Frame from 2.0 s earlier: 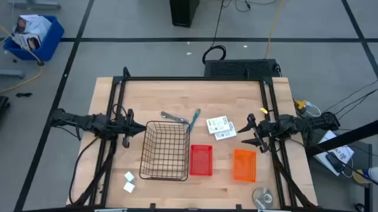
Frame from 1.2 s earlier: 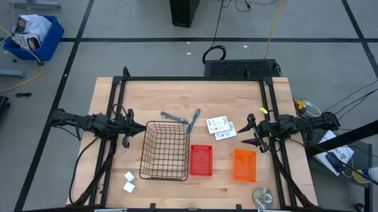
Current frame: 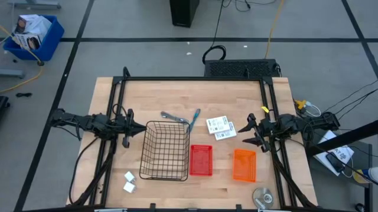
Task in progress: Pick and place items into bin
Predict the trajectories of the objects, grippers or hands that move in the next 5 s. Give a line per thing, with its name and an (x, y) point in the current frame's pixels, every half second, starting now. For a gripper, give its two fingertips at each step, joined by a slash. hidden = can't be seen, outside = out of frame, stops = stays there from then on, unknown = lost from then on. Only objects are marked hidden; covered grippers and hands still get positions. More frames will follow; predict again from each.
white labeled box: (218, 124) (218, 124) (218, 124) (218, 124) (218, 124) (218, 124) (218, 124) (214, 117) stops
robot's right gripper: (241, 141)/(237, 133) (244, 141)/(239, 133) (246, 148)/(240, 140) (224, 141)/(223, 132) (224, 121)/(226, 114) (228, 116)/(232, 114) (225, 116)/(229, 115) (219, 115)/(223, 114) (218, 115)/(221, 113) (217, 121)/(219, 117) (221, 121)/(222, 114)

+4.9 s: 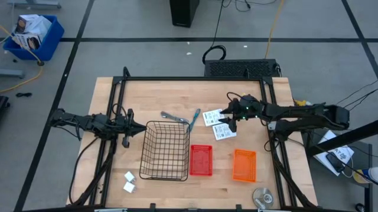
teal utility knife: (194, 121) (194, 121) (194, 121) (194, 121) (194, 121) (194, 121) (194, 121) (193, 121) (187, 105) (181, 123) (172, 136)
gray utility knife: (175, 118) (175, 118) (175, 118) (175, 118) (175, 118) (175, 118) (175, 118) (175, 118) (165, 112) stops
robot's left gripper: (147, 128)/(147, 129) (147, 128)/(147, 129) (147, 124)/(147, 125) (145, 121)/(145, 123) (144, 118)/(144, 119) stops
robot's right gripper: (219, 119)/(220, 113) (222, 126)/(223, 118) (220, 128)/(221, 121) (219, 126)/(220, 118) (205, 117)/(206, 109) (202, 114)/(201, 107) (199, 115)/(197, 107) (196, 116)/(195, 112) (197, 103)/(197, 103) (188, 119)/(188, 119) (177, 142)/(177, 142)

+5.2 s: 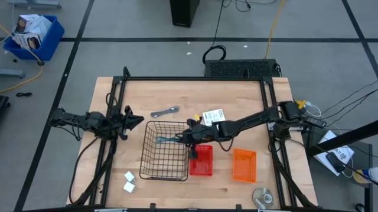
teal utility knife: (169, 140) (169, 141) (168, 145) (167, 150) stops
gray utility knife: (165, 112) (165, 112) (165, 112) (165, 112) (165, 112) (165, 112) (165, 112) (166, 112) (170, 106) (173, 97) (174, 106)
robot's left gripper: (144, 118)/(144, 119) (145, 118)/(144, 119) (144, 117)/(144, 118) (143, 108)/(144, 113) (144, 107)/(148, 113) (148, 105)/(152, 111) (150, 106)/(154, 111) (152, 111)/(156, 116) (159, 110)/(159, 110) (162, 100)/(163, 101) (161, 110)/(161, 111)
robot's right gripper: (178, 141)/(178, 141) (176, 143)/(176, 142) (173, 148)/(173, 141) (176, 161)/(174, 154) (177, 165)/(174, 157) (179, 172)/(176, 164) (182, 172)/(179, 165) (181, 172)/(178, 165) (182, 174)/(179, 166) (181, 174)/(178, 167) (187, 172)/(183, 164)

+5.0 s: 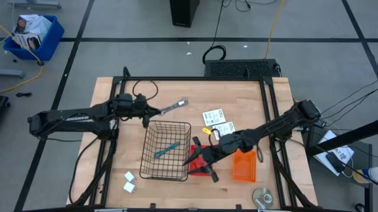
gray utility knife: (174, 107) (171, 134) (167, 164) (166, 171) stops
robot's left gripper: (161, 112)/(161, 112) (158, 135)/(158, 136) (152, 152)/(151, 155) (152, 151)/(151, 155) (136, 166)/(132, 170) (134, 164)/(131, 168) (131, 165)/(128, 169) (129, 163)/(127, 167) (133, 168)/(130, 171) (132, 175)/(130, 178) (128, 178)/(125, 181)
robot's right gripper: (188, 171)/(184, 164) (190, 169)/(187, 161) (190, 169)/(187, 161) (191, 170)/(188, 162) (193, 170)/(190, 162) (212, 162)/(209, 155) (234, 145)/(231, 138) (238, 145)/(235, 139) stops

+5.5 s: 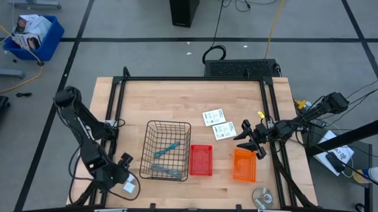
robot's left gripper: (130, 174)/(124, 182) (132, 171)/(124, 183) (134, 170)/(127, 180) (135, 176)/(131, 181) (135, 175)/(130, 181) (133, 178)/(133, 179) (135, 174)/(131, 180) (138, 170)/(132, 180) (139, 174)/(135, 181) stops

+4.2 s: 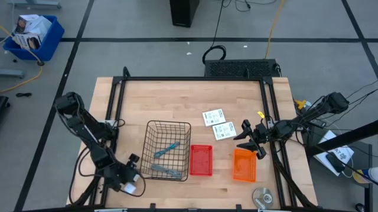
white charger cube: (135, 176) (133, 175) (131, 176) (134, 170) (137, 164) (149, 156) (163, 152) (180, 151) (198, 151) (204, 155) (203, 157)
robot's left gripper: (139, 175)/(136, 181) (138, 175)/(135, 181) (136, 175)/(133, 182) (134, 172)/(132, 179) (141, 161)/(139, 168) (155, 153)/(153, 161) (168, 149)/(166, 156) (188, 149)/(184, 156) (203, 149)/(200, 156) (209, 153)/(206, 159) (208, 154)/(204, 161)

